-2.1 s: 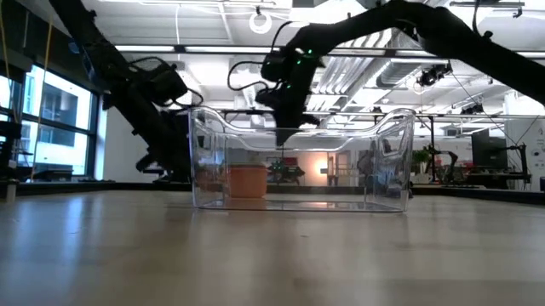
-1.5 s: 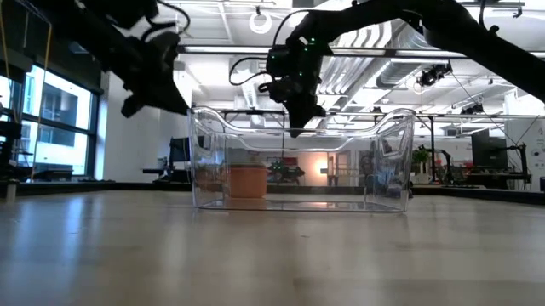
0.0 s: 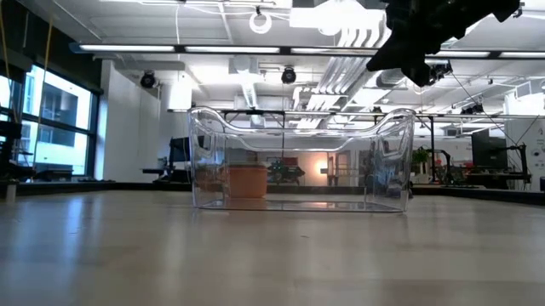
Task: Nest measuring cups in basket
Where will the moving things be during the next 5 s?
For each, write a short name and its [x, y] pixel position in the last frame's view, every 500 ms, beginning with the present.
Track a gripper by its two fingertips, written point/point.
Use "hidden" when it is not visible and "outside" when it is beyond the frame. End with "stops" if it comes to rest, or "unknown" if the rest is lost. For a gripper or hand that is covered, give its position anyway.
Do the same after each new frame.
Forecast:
teal measuring cup: hidden hidden hidden hidden hidden [36, 11] [128, 54] [212, 115] [232, 139] [242, 143] [252, 148]
robot's left gripper: outside outside outside outside outside outside [162, 46]/[162, 46] [226, 117]/[226, 117] [242, 141]/[242, 141] [261, 143]/[260, 143] [272, 141]/[271, 141]
robot's right gripper: [367, 69]/[367, 69] [370, 74]/[370, 74] [369, 77]/[369, 77] [368, 80]/[368, 80] [370, 83]/[370, 83] [371, 83]/[371, 83] [372, 84]/[372, 84] [372, 87]/[372, 87] [376, 95]/[376, 95] [375, 116]/[375, 116] [373, 114]/[373, 114]

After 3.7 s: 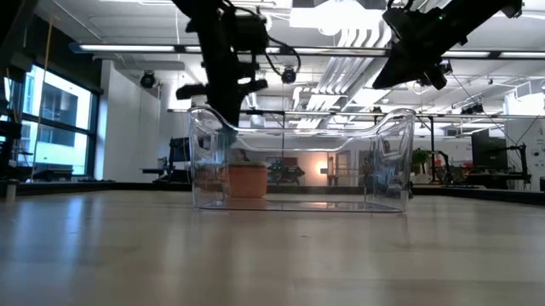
teal measuring cup: [227, 136] [236, 141] [246, 145] [251, 150] [239, 154] [241, 158] [240, 167] stops
robot's left gripper: [234, 131]/[233, 131] [254, 138]/[254, 138] [261, 146]/[260, 146] [267, 140]/[266, 141] [252, 148]/[251, 149] [253, 149]/[250, 150] [255, 130]/[249, 133] [235, 132]/[235, 131] [201, 167]/[201, 167] [211, 177]/[211, 177] [218, 166]/[218, 166]
robot's right gripper: [373, 88]/[373, 88] [377, 104]/[377, 104] [374, 115]/[374, 115] stops

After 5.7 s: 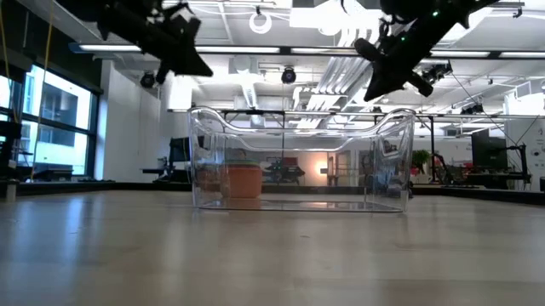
dark purple measuring cup: [406, 192] [406, 192] [406, 192] [393, 192] [369, 193] [359, 194] stops
robot's left gripper: [214, 77]/[214, 77] [199, 43]/[199, 43] stops
robot's right gripper: [364, 100]/[364, 100] [389, 147]/[403, 149] [407, 183]/[409, 183] [391, 187]/[391, 187] [376, 190]/[376, 190] [361, 177]/[361, 177] [357, 155]/[357, 155] [356, 154]/[356, 154] [355, 154]/[355, 154] [353, 155]/[353, 155] [368, 165]/[368, 165]

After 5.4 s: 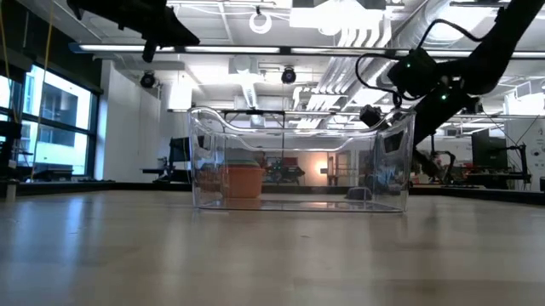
dark purple measuring cup: [359, 194] [359, 194] [357, 192] [352, 183] [356, 161] [334, 100] [311, 40] [301, 15] [300, 14] hidden hidden
robot's left gripper: [199, 43]/[199, 43] [201, 47]/[201, 47] [201, 47]/[201, 47] [201, 47]/[201, 47] [201, 47]/[201, 47] [216, 40]/[217, 36] [252, 41]/[254, 18] [263, 27]/[262, 2] [263, 26]/[262, 2] [265, 16]/outside [273, 5]/outside
robot's right gripper: [366, 168]/[366, 168] [357, 177]/[368, 182] [347, 194]/[363, 197] [359, 198]/[360, 198] [345, 165]/[345, 165] [290, 76]/[290, 76] [272, 18]/[272, 18] [268, 9]/[268, 9] [271, 7]/[271, 7] outside outside

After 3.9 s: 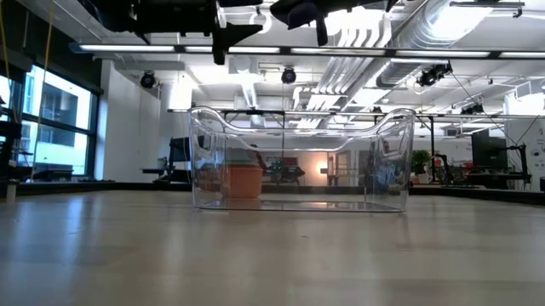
dark purple measuring cup: [300, 14] hidden hidden hidden hidden [284, 4] [279, 13] [271, 28] [262, 42] [263, 46] [266, 47]
robot's left gripper: [263, 27]/[263, 3] [265, 17]/outside [271, 4]/outside outside [289, 0]/outside outside [260, 14]/[260, 13] [250, 11]/[250, 11] [266, 30]/[266, 31] stops
robot's right gripper: [269, 10]/[269, 10] outside outside outside outside outside outside [278, 2]/[282, 27] [266, 45]/[274, 67] [267, 61]/[275, 78] [269, 65]/[271, 70]

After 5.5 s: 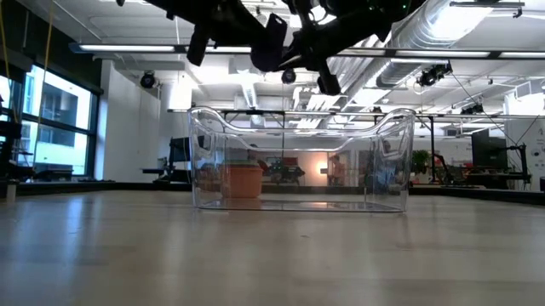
dark purple measuring cup: [269, 48] [305, 71] [334, 76] [322, 43] [311, 41] [302, 39] [302, 40] [301, 42] [284, 49] [269, 72] [251, 76]
robot's left gripper: [268, 34]/[267, 41] [242, 59]/[242, 61] [249, 60]/[254, 47] [279, 37]/[285, 15] [284, 31]/[288, 7] [285, 31]/[288, 21] [288, 27]/[289, 24] [290, 33]/[290, 33] [266, 35]/[266, 35] [243, 48]/[243, 48] [225, 50]/[225, 50]
robot's right gripper: [272, 69]/[272, 69] [308, 85]/[308, 85] [343, 84]/[343, 84] [338, 54]/[338, 54] [322, 47]/[322, 47] [319, 51]/[319, 51] [317, 52]/[317, 52] [318, 52]/[319, 53] [329, 37]/[338, 53] [298, 50]/[307, 67] [264, 79]/[274, 87]

